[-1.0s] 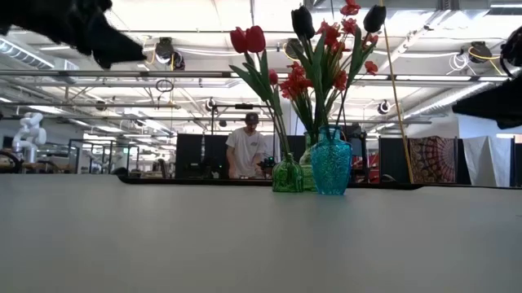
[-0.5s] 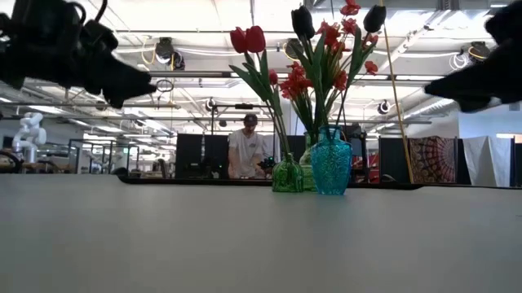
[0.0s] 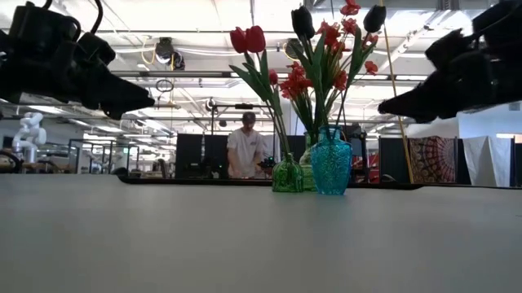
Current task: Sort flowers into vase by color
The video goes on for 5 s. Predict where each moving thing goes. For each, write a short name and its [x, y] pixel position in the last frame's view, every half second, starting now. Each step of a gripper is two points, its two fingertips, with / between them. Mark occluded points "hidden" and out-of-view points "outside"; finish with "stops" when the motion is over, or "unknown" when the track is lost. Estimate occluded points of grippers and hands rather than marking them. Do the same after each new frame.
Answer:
robot's left gripper: [153, 102]/[147, 94] [154, 114]/[152, 111] [145, 130]/[148, 130] stops
robot's right gripper: [383, 105]/[380, 107] [382, 145]/[382, 145] [385, 152]/[387, 151] stops

